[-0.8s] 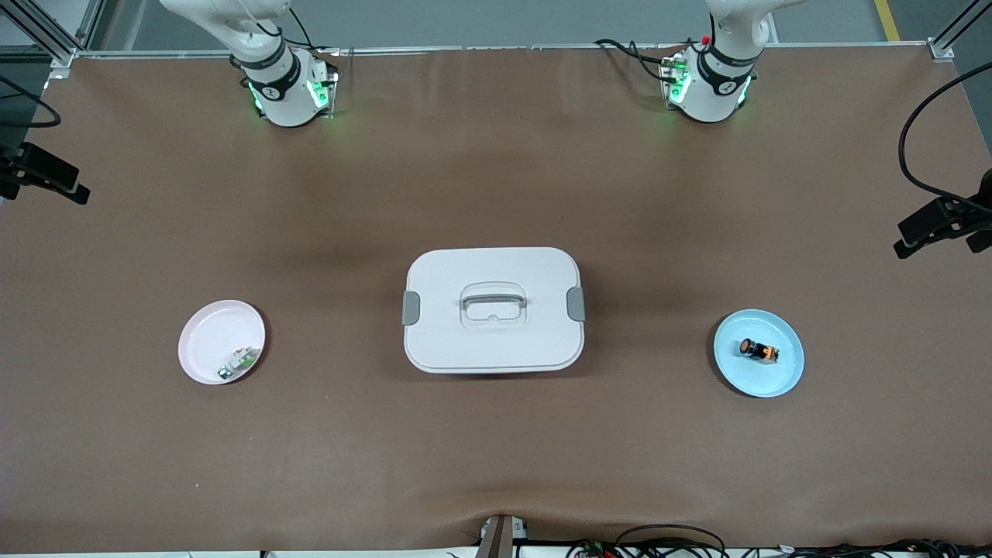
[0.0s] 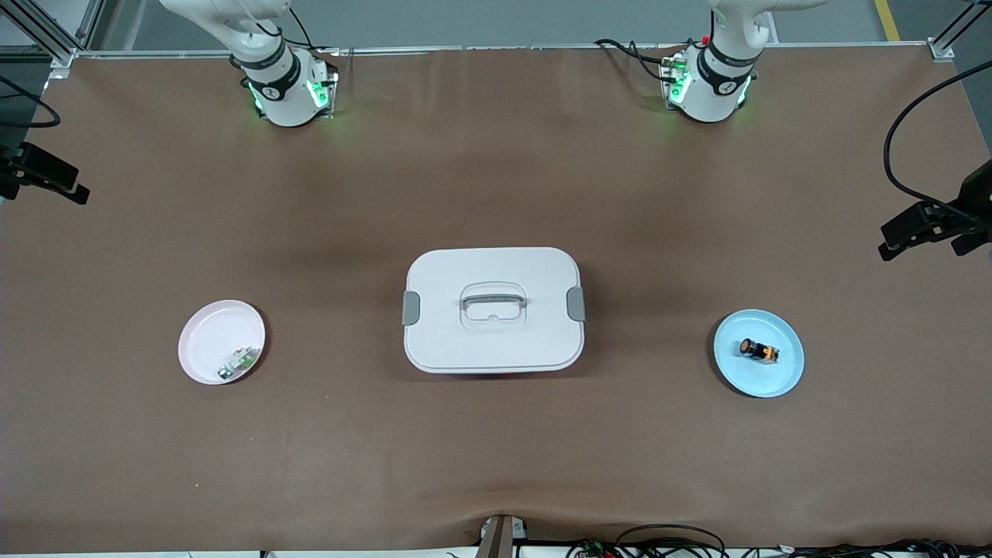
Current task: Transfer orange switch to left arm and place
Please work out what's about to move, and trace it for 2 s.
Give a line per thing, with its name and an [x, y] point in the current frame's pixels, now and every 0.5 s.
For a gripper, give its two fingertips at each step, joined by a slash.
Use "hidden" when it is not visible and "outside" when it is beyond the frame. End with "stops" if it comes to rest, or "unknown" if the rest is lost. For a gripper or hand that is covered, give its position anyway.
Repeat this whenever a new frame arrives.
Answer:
robot's left gripper: [885, 255]/[952, 250] [861, 266]/[924, 262] [867, 254]/[929, 250] [873, 234]/[940, 231] [876, 235]/[943, 232]

